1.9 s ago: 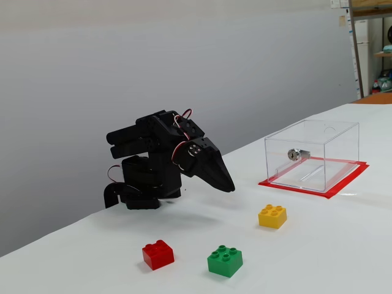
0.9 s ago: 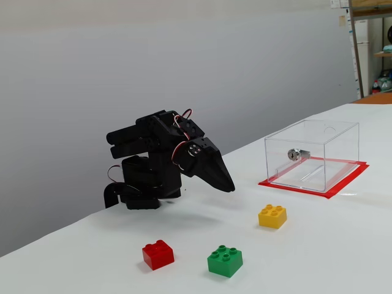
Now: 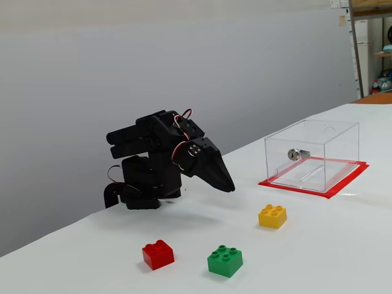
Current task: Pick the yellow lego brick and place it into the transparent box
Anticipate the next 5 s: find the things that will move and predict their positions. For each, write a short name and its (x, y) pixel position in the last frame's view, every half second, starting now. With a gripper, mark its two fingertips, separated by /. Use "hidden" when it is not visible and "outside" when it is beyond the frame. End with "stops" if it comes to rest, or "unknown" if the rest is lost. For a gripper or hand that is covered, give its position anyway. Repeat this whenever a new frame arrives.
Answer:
gripper: (227, 202)/(227, 202) (227, 202)/(227, 202) (227, 202)/(227, 202) (232, 187)/(232, 187) (234, 160)/(226, 164) (237, 172)/(213, 183) (256, 181)/(237, 194) (273, 197)/(256, 212) (281, 202)/(269, 218) (277, 210)/(263, 226) (273, 217)/(259, 235)

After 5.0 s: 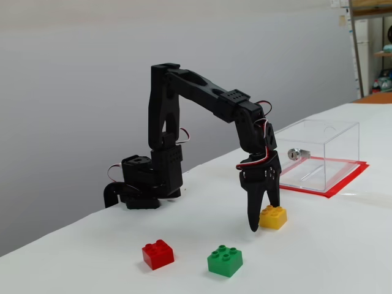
yellow lego brick: (273, 217) (278, 208) (292, 163) (304, 114) (313, 96) (320, 111) (322, 137) (325, 163) (325, 168) stops
gripper: (273, 217)/(259, 235) (276, 217)/(271, 224) (295, 171)/(292, 176) (304, 110)/(306, 112) (312, 98)/(318, 99) (316, 104)/(322, 105) (316, 104)/(324, 106) (316, 104)/(329, 106) (316, 96)/(321, 97) (286, 102)/(286, 102) (238, 158)/(238, 158)

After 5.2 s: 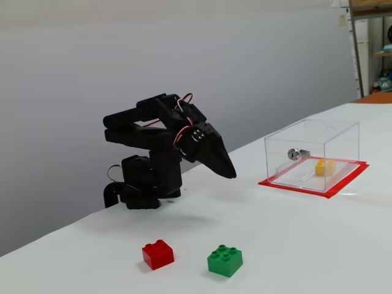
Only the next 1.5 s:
gripper: (232, 175)/(232, 175) (228, 198)/(228, 198) (227, 201)/(227, 201) (227, 202)/(227, 202)

